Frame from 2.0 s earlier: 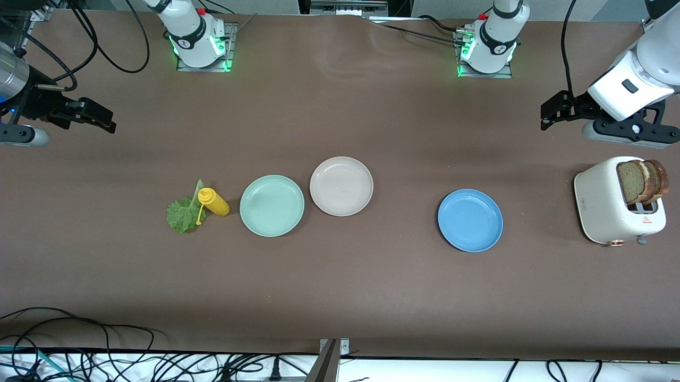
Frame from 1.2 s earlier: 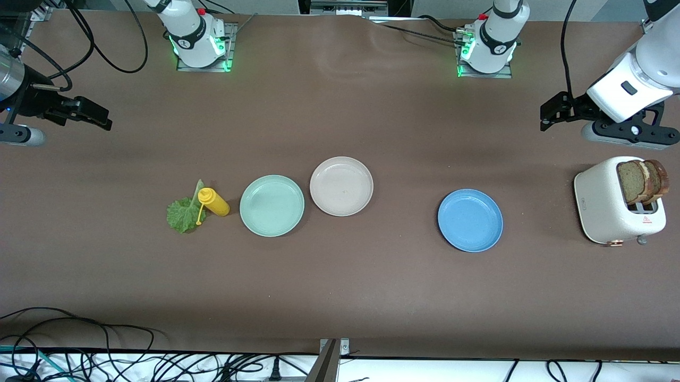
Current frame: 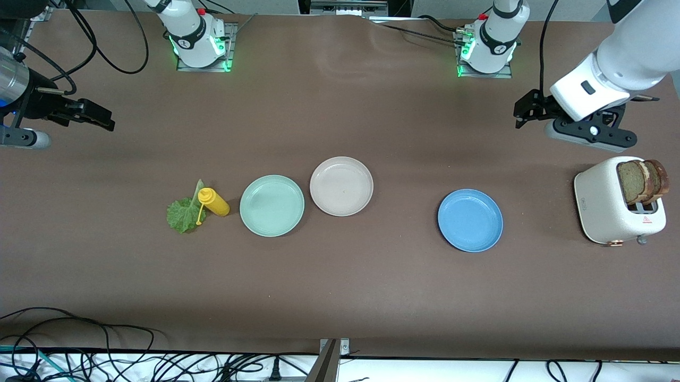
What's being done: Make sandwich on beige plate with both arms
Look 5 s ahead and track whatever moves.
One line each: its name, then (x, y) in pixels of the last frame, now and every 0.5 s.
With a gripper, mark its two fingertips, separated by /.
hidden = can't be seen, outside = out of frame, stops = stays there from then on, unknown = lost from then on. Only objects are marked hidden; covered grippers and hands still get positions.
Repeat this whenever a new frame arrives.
robot's left gripper: (519, 124)/(561, 134) (522, 127)/(564, 136) (527, 128)/(569, 137) (534, 130)/(577, 138) (535, 132)/(577, 139) (539, 133)/(581, 140) stops
robot's right gripper: (70, 123)/(111, 127) (70, 124)/(111, 128) (70, 124)/(111, 129) (72, 127)/(113, 131) (72, 128)/(112, 132) (72, 128)/(113, 132) (72, 128)/(113, 132) (72, 128)/(112, 133) (77, 134)/(117, 138) (89, 146)/(126, 150) (97, 163)/(131, 169)

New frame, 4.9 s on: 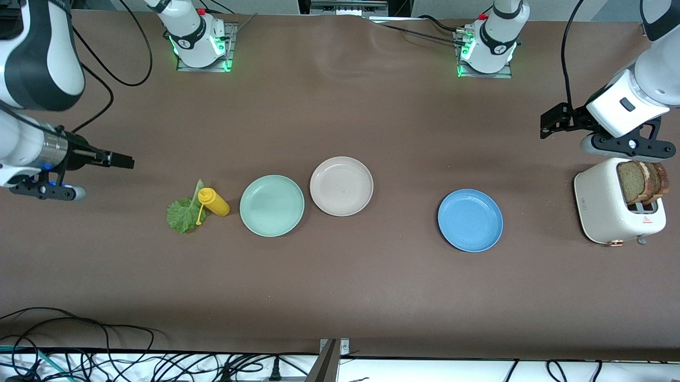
green lettuce leaf: (186, 211) (186, 211) (186, 211) (186, 211) (186, 211) (186, 211) (186, 211) (186, 212) (186, 212) (163, 211) (133, 202)
robot's left gripper: (543, 134)/(585, 140) (543, 134)/(585, 140) (544, 134)/(586, 140) (540, 134)/(583, 140) (537, 136)/(579, 141) (537, 136)/(580, 141) (532, 141)/(574, 146) (581, 167)/(620, 167) (623, 171)/(660, 170) (630, 176)/(665, 175) (620, 178)/(653, 177)
robot's right gripper: (95, 159)/(130, 165) (116, 177)/(146, 187) (131, 192)/(156, 204) (149, 197)/(170, 211) (165, 200)/(184, 214) (175, 199)/(193, 214) (182, 197)/(200, 213) (185, 198)/(201, 211) (193, 205)/(195, 207) (167, 205)/(169, 206) (139, 195)/(142, 196)

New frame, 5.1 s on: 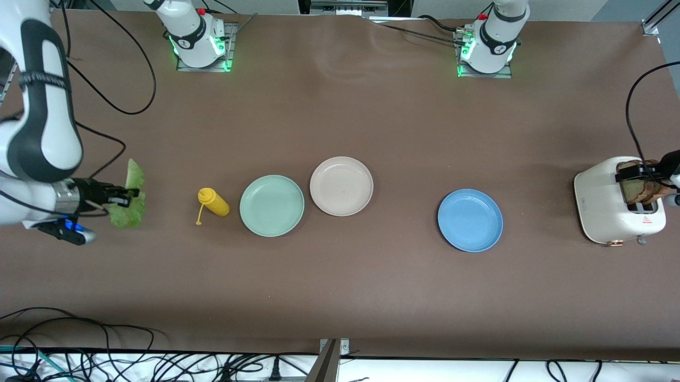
green lettuce leaf: (127, 199) (130, 194) (132, 188) (134, 183) (136, 182) (147, 181) (163, 180) (181, 176) (205, 173) (233, 169) (267, 175)
bread slice: (634, 184) (623, 182) (611, 181) (584, 180) (456, 180) (390, 181) (358, 179) (347, 178) (345, 181) (346, 186) (346, 188)
robot's left gripper: (618, 178)/(649, 178) (626, 179)/(633, 179) (650, 173)/(654, 173) (591, 171)/(596, 172) (452, 172)/(455, 173) (384, 175)/(387, 176) (362, 173)/(364, 174) (353, 175)/(354, 176) (352, 179)/(361, 185) (388, 196)/(406, 208) (451, 204)/(476, 221)
robot's right gripper: (135, 191)/(137, 192) (128, 178)/(131, 179) (137, 173)/(141, 174) (139, 173)/(142, 174) (141, 173)/(144, 174) (150, 172)/(153, 173) (167, 170)/(170, 171) (187, 167)/(190, 168) (193, 167)/(196, 168) (226, 161)/(230, 163) (268, 169)/(271, 170)

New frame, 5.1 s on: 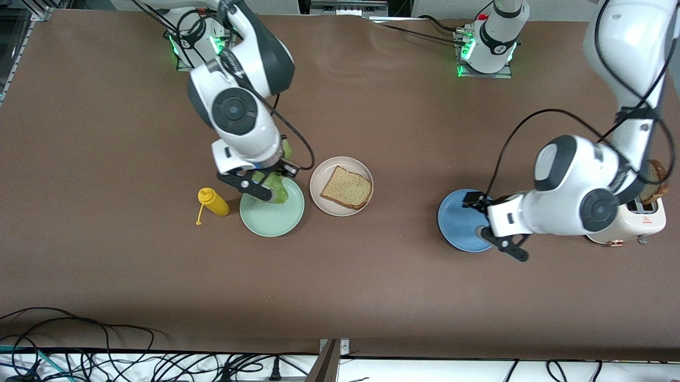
green lettuce leaf: (274, 177) (313, 190) (332, 192) (339, 193) stops
robot's left gripper: (467, 204)/(493, 221) (508, 199)/(541, 216) (553, 187)/(596, 201) (569, 170)/(613, 181) (559, 148)/(602, 160) (557, 146)/(599, 158) (553, 149)/(595, 158) (555, 149)/(596, 157) (554, 143)/(595, 151) (560, 142)/(601, 150) (560, 142)/(601, 149)
robot's right gripper: (277, 171)/(280, 172) (315, 181)/(317, 182) (340, 186)/(342, 187) (343, 188)/(346, 189) (336, 184)/(356, 194) (291, 178)/(319, 192) (220, 180)/(253, 190) (159, 177)/(195, 179) (138, 188)/(173, 179) (139, 180)/(171, 166) (159, 183)/(187, 163)

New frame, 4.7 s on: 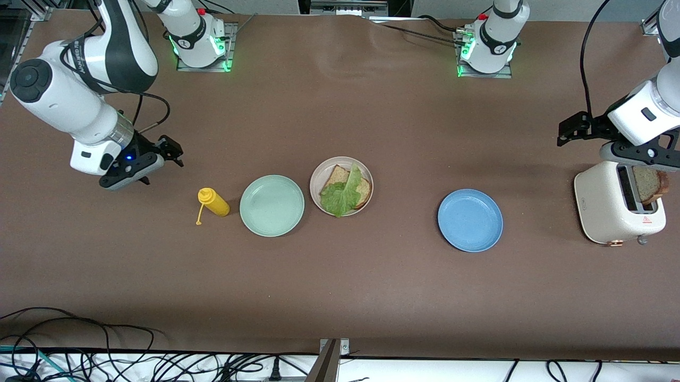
robot's right gripper: (148, 181)/(179, 165) (159, 184)/(184, 162) (169, 191)/(187, 165) (183, 198)/(197, 173) (189, 203)/(203, 179) (198, 208)/(212, 183) (205, 211)/(218, 186) (206, 214)/(220, 190) (211, 214)/(224, 191) (217, 209)/(222, 200) (212, 212)/(215, 207)

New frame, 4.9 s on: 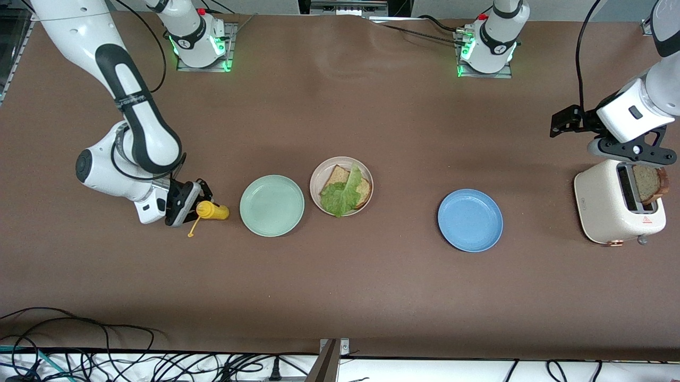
yellow mustard bottle: (211, 211) (229, 205) (245, 198) hidden hidden (294, 162) (296, 161) (295, 165) (292, 170) (269, 176) (243, 186)
robot's right gripper: (213, 211)/(216, 206) (220, 207)/(223, 203) (241, 196)/(246, 191) (264, 173)/(269, 170) (278, 161)/(283, 159) (283, 156)/(287, 154) (283, 156)/(287, 154) (284, 161)/(287, 159) (281, 165)/(284, 162) (267, 171)/(271, 168) (237, 180)/(243, 176)

